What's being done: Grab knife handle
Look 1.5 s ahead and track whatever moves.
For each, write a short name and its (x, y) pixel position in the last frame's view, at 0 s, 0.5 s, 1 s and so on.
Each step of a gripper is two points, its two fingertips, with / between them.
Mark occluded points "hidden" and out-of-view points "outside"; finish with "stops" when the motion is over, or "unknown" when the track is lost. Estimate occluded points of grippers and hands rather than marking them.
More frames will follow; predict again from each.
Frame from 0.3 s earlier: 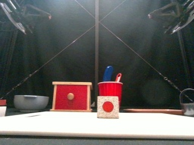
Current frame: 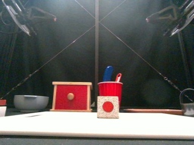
robot's left gripper: (52, 18)/(52, 18) (63, 31)/(63, 31) (65, 41)/(64, 32) (64, 44)/(64, 36)
robot's right gripper: (150, 18)/(150, 19) (136, 41)/(136, 42) (125, 51)/(130, 60) (118, 59)/(123, 68)

